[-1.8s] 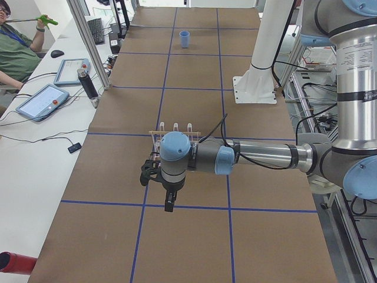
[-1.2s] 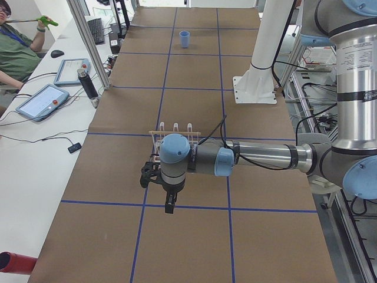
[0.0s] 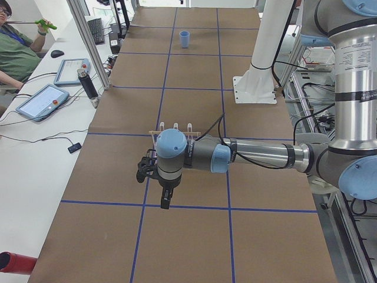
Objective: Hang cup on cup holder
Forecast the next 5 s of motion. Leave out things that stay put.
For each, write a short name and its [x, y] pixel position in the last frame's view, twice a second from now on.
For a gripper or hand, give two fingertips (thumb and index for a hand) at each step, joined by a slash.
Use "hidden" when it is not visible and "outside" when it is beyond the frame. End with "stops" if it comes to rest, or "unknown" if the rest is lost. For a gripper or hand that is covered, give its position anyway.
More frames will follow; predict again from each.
light blue cup: [184, 40] [184, 40] [184, 40] [184, 40] [184, 40] [184, 40] [184, 39] [184, 39] [185, 33] [179, 27] [172, 23]
robot's left gripper: [166, 205]/[171, 184] [165, 205]/[171, 184] [166, 205]/[171, 184] [165, 205]/[170, 184] [166, 204]/[171, 183] [166, 203]/[171, 182] [166, 201]/[171, 179] [166, 198]/[171, 177] [161, 191]/[167, 170] [150, 165]/[155, 146] [151, 127]/[152, 108]
robot's right gripper: [181, 4]/outside [182, 12]/[178, 9] [180, 22]/[177, 19] [180, 30]/[178, 27] [182, 33]/[179, 30] [183, 33]/[181, 31] [184, 35]/[183, 33] [184, 34]/[183, 34] [184, 28]/[184, 28] [176, 22]/[176, 23] [172, 21]/[173, 22]

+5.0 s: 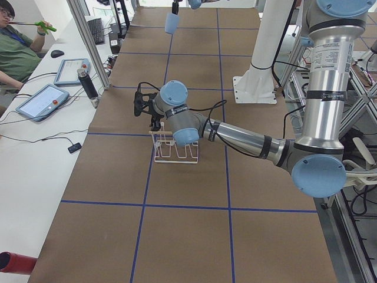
light blue cup: [171, 23] [182, 18] [191, 16] [199, 16] [204, 14] stops
robot's left gripper: [150, 129]/[152, 110] [166, 86]/[163, 68] [190, 55]/[186, 38] [192, 40]/[187, 22] [192, 33]/[187, 16] [194, 31]/[191, 14] [199, 30]/[195, 13] [200, 29]/[196, 12] [200, 28]/[195, 11] stops
robot's right gripper: [172, 21]/[172, 22] [182, 18]/[183, 19] [199, 18]/[199, 19] [204, 19]/[204, 19] [206, 19]/[206, 19] [206, 17]/[206, 18] [205, 16]/[205, 17] [206, 18]/[206, 19] stops

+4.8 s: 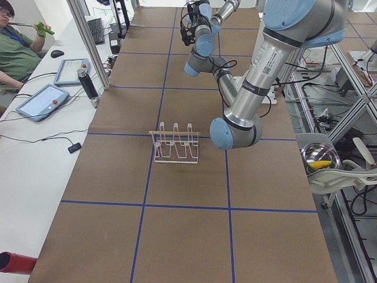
light blue cup: [204, 12] [204, 11] [203, 11] [203, 10] [202, 10] [202, 10] [201, 11] [201, 11] [196, 15] [190, 20] [184, 31]
robot's left gripper: [202, 26]/[197, 10] [202, 26]/[198, 11] [202, 25]/[199, 11] [202, 24]/[199, 12] [202, 23]/[199, 11] [202, 23]/[199, 12] [203, 23]/[199, 12] [202, 24]/[199, 12] [202, 24]/[198, 13] [193, 30]/[189, 18] [186, 38]/[184, 26]
robot's right gripper: [205, 19]/[205, 19] [204, 18]/[204, 19] [204, 18]/[204, 19] [203, 18]/[203, 18] [202, 17]/[203, 19] [201, 11]/[203, 24] [200, 9]/[204, 25] [200, 10]/[204, 26] [198, 9]/[201, 24] [189, 4]/[191, 18] [178, 3]/[180, 14]

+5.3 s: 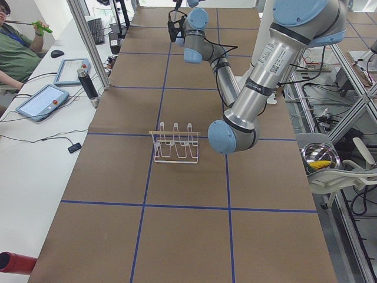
light blue cup: [181, 37] [172, 50] [163, 63] [159, 78] [158, 91] [155, 100] [153, 109] [154, 111] [155, 114] [156, 116] [157, 119]
green-handled reacher stick: [28, 24] [28, 24] [28, 24] [28, 26] [28, 28] [27, 28] [26, 29] [26, 29] [26, 30] stops
human hand on the right: [39, 22]/[44, 26] [39, 22]/[44, 26] [39, 22]/[44, 25] [38, 24]/[44, 28] [37, 27]/[43, 30] [35, 28]/[41, 31] [34, 28]/[40, 32] [34, 28]/[40, 32] [35, 30]/[40, 34] [35, 31]/[41, 35] [35, 33]/[41, 37]
robot's left gripper: [185, 42]/[183, 30] [176, 52]/[174, 41] [165, 63]/[165, 52] [157, 76]/[158, 67] [157, 90]/[159, 81] [154, 103]/[155, 94] [150, 109]/[152, 100] [151, 111]/[152, 102] [152, 111]/[153, 103] [152, 115]/[154, 106] [153, 118]/[154, 109]
robot's right gripper: [173, 1]/[175, 10] outside outside outside outside [176, 2]/outside stops

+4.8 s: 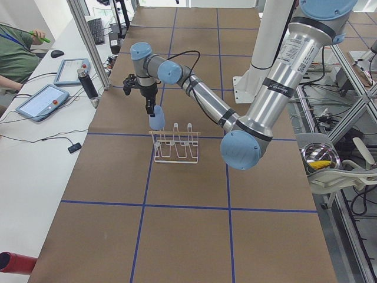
light blue cup: [157, 118] [157, 120] [159, 124] [161, 127] [164, 130] stops
green-handled reacher stick: [26, 32] [26, 33] [25, 36] [23, 40] [21, 44] [19, 43] stops
human hand on the right: [35, 32]/[41, 37] [35, 34]/[41, 38] [31, 36]/[37, 41] [26, 39]/[32, 43] [21, 42]/[27, 46] [21, 44]/[27, 48] stops
human hand on the left: [24, 85]/[25, 89] [24, 85]/[25, 89] [22, 87]/[23, 91] [21, 89]/[20, 94] [19, 92]/[18, 96] [20, 90]/[19, 95] [21, 88]/[20, 93] stops
robot's left gripper: [153, 117]/[154, 108] [153, 120]/[154, 112] [153, 122]/[154, 113] [152, 122]/[154, 110] [145, 129]/[149, 115] [139, 159]/[144, 142] [151, 195]/[155, 175] [154, 214]/[157, 193] [149, 208]/[153, 187] stops
robot's right gripper: [177, 3]/outside [177, 3]/outside [177, 3]/outside [177, 4]/outside [180, 4]/outside [186, 6]/[185, 0] [189, 3]/outside stops

